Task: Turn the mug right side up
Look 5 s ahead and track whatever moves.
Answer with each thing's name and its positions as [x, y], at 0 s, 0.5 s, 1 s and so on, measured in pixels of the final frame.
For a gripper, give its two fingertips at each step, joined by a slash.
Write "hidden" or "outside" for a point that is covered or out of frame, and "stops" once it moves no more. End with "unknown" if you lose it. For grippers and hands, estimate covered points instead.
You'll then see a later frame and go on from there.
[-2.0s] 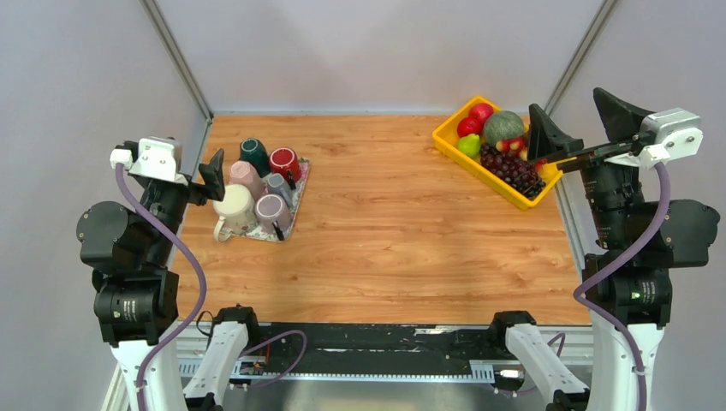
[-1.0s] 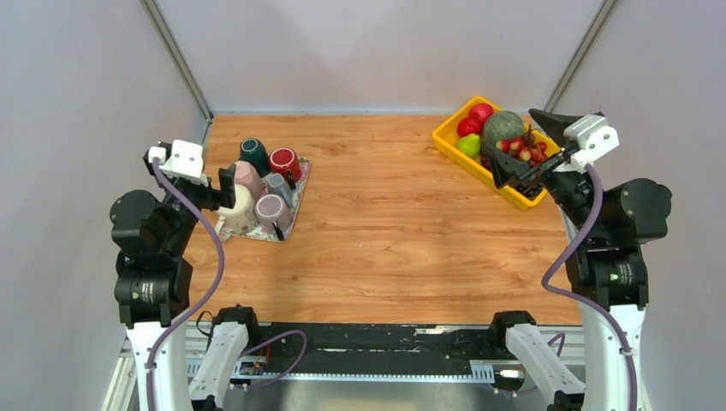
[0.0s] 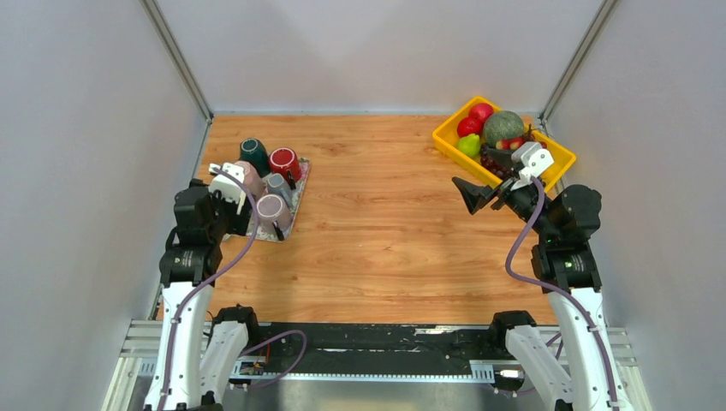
robot's left gripper: [208, 201]/[241, 210] [202, 218]/[235, 223] [202, 219]/[233, 224] [205, 221]/[232, 226] [212, 220]/[235, 230] [218, 214]/[237, 226] [222, 220]/[236, 228] [222, 218]/[234, 224] [227, 220]/[227, 220] [224, 218]/[226, 219] [219, 215]/[223, 217]
robot's right gripper: [453, 177]/[485, 150] [452, 178]/[484, 151] [452, 178]/[483, 152] [451, 180]/[482, 153] [449, 178]/[479, 153] [460, 181]/[488, 157] [464, 183]/[491, 158] [462, 186]/[488, 160] stops

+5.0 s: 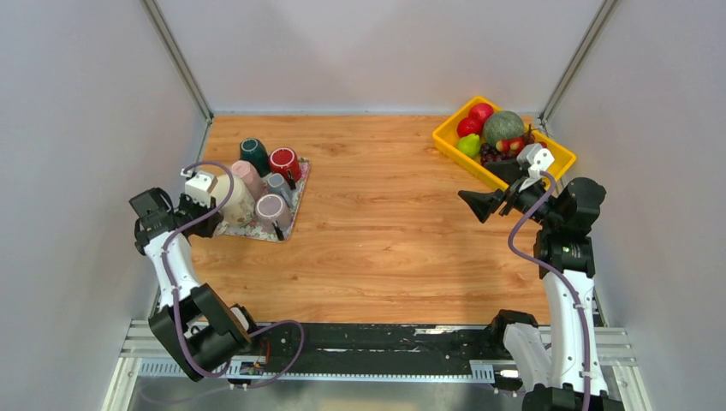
cream floral mug with green interior: [234, 200] [234, 196] [236, 184] [269, 177] [290, 161] [319, 144] [344, 130] [354, 129] [354, 129] [354, 131] [362, 137]
robot's left gripper: [219, 215]/[222, 216] [218, 212]/[221, 213] [221, 201]/[224, 202] [253, 194]/[255, 196] [274, 176]/[277, 178] [299, 163]/[301, 164] [326, 146]/[328, 147] [339, 146]/[340, 146] [340, 152]/[341, 152] [341, 155]/[341, 155] [350, 159]/[350, 159]
robot's right gripper: [459, 190]/[483, 164] [459, 193]/[482, 166] [458, 194]/[481, 166] [455, 194]/[477, 166] [446, 193]/[464, 166] [425, 193]/[435, 172] [411, 179]/[417, 163] [390, 185]/[390, 169] [373, 191]/[372, 177] [361, 178]/[360, 166] [356, 173]/[356, 166]

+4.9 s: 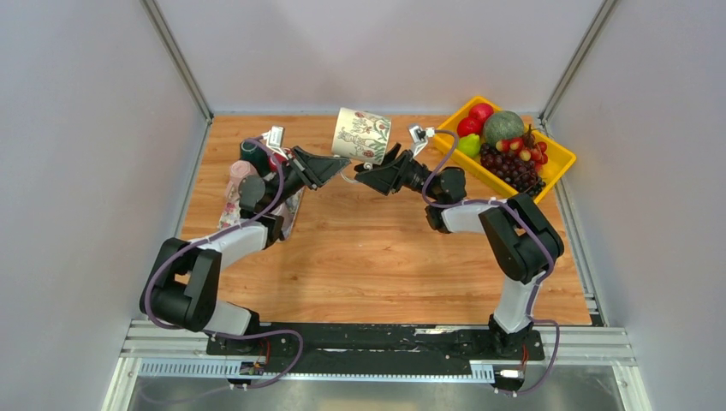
cream floral mug with green interior: [362, 136] [364, 138] [365, 137] [363, 136] [362, 136] [362, 136] [362, 136] [364, 134] [370, 129] [386, 127] [399, 130]
robot's left gripper: [349, 159]/[349, 159] [352, 161]/[352, 161] [357, 162]/[357, 162] [359, 164]/[360, 164] [361, 165]/[361, 166] [361, 166]/[361, 166] [364, 172]/[367, 173] [368, 180]/[372, 183] [370, 183]/[375, 191] [362, 176]/[369, 188] [335, 171]/[351, 190]
robot's right gripper: [356, 174]/[356, 166] [359, 169]/[358, 163] [365, 163]/[364, 160] [368, 160]/[368, 159] [370, 159]/[369, 159] [370, 159]/[369, 159] [371, 158]/[371, 158] [378, 152]/[378, 152] [383, 150]/[383, 148] [398, 146]/[400, 145] [418, 145]/[421, 143]

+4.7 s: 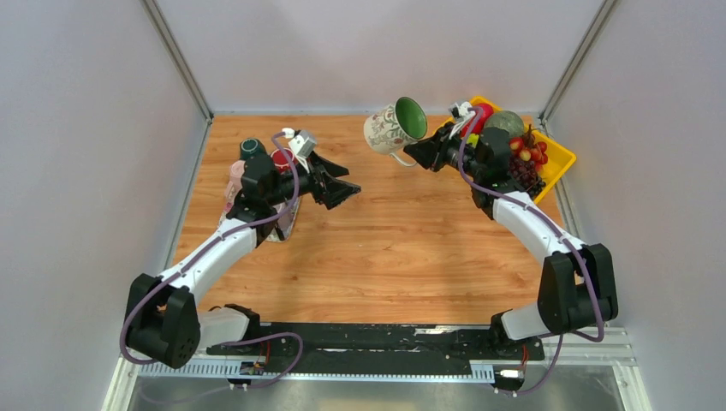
cream floral mug with green interior: [395, 126] [403, 134] [411, 142] [420, 150] [413, 147] [411, 156] [415, 156] [419, 155] [423, 154] stops
robot's left gripper: [349, 171]/[361, 187] [324, 171]/[342, 189] [288, 164]/[313, 185] [269, 169]/[298, 189] [268, 174]/[296, 192] stops
robot's right gripper: [406, 146]/[408, 144] [426, 149]/[429, 147] [431, 155]/[435, 153] [430, 164]/[433, 163] [421, 159]/[424, 157] [420, 167]/[423, 165] [423, 167]/[426, 165] [425, 167]/[428, 166] stops

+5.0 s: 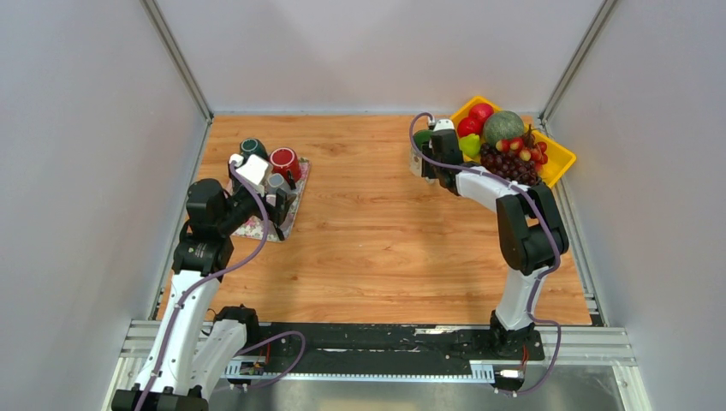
robot's left gripper: [266, 175]/[295, 194] [265, 176]/[294, 194] [264, 175]/[293, 194] [264, 175]/[293, 194] [266, 178]/[293, 199] [264, 178]/[289, 203] [265, 202]/[293, 211] [259, 216]/[288, 217] [239, 205]/[270, 202] [185, 197]/[215, 183] [171, 197]/[202, 181]
robot's right gripper: [426, 167]/[434, 166] [421, 164]/[434, 164] [419, 162]/[433, 162] [416, 164]/[430, 163] [414, 159]/[438, 155] [433, 143]/[462, 135] [437, 156]/[465, 147] [438, 160]/[464, 152] [377, 175]/[397, 157] [301, 206]/[317, 190] [277, 219]/[291, 207]

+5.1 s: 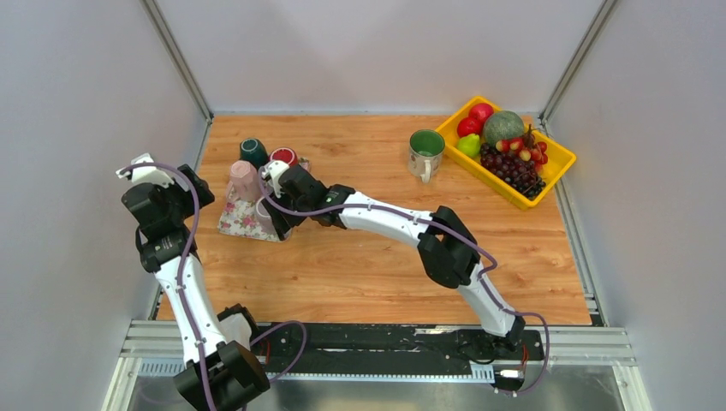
mauve mug with black handle: [273, 212] [272, 212] [271, 212] [270, 212] [269, 212] [268, 212] [266, 212] [264, 211] [271, 205] [288, 175] [305, 143]
robot's left gripper: [173, 198]/[204, 182] [177, 197]/[207, 181] [178, 196]/[208, 181] [180, 196]/[209, 181] [180, 196]/[209, 182] [180, 197]/[210, 182] [181, 197]/[210, 182] [182, 194]/[211, 180] [187, 191]/[216, 178] [205, 179]/[232, 172] [243, 171]/[263, 171]
robot's right gripper: [276, 223]/[289, 211] [275, 231]/[287, 221] [276, 227]/[286, 218] [279, 225]/[288, 217] [279, 225]/[285, 219] [282, 222]/[282, 221] [280, 222]/[281, 221] [279, 219]/[279, 218] [286, 211]/[286, 210] [300, 174]/[301, 173] [320, 150]/[321, 150]

